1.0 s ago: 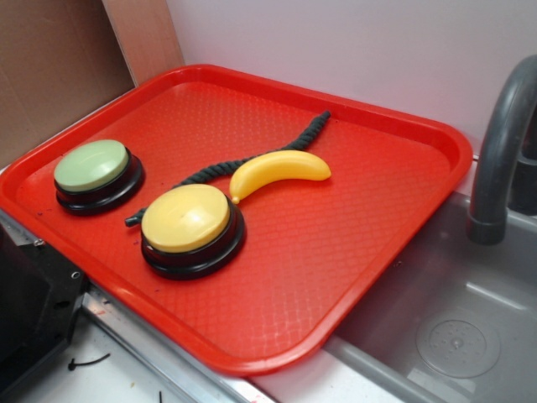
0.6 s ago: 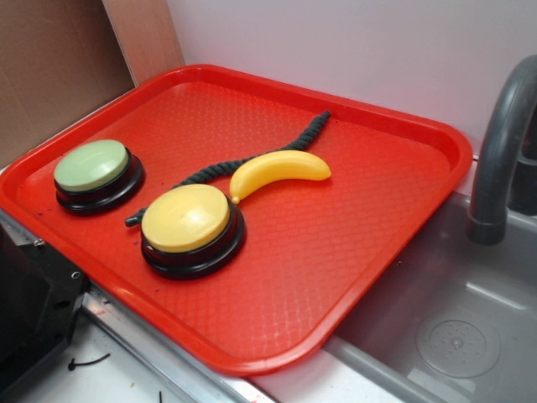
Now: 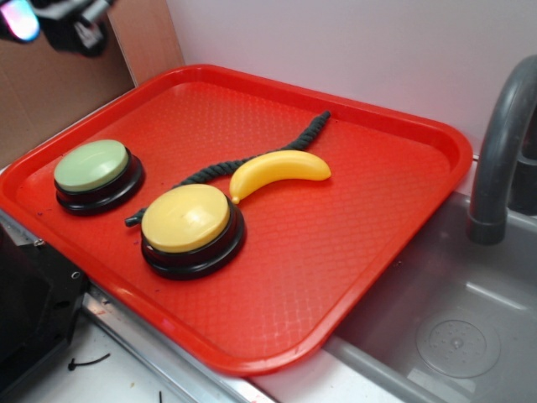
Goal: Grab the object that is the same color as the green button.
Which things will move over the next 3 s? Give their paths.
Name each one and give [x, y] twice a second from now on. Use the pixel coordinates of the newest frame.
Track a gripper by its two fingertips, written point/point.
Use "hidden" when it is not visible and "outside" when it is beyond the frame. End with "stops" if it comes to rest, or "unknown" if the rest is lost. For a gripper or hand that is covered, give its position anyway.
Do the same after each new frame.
dark green rope: [237, 165] [237, 165] [237, 165] [237, 165] [238, 165] [236, 162] [225, 160]
yellow toy banana: [278, 169] [278, 169] [278, 169] [285, 174] [292, 182] stops
robot's right gripper: [40, 38]/[92, 49] [137, 85]/[188, 105] [187, 126]/[226, 152] [209, 151]/[243, 180] [220, 167]/[245, 190] [226, 170]/[237, 179] [203, 139]/[213, 145]

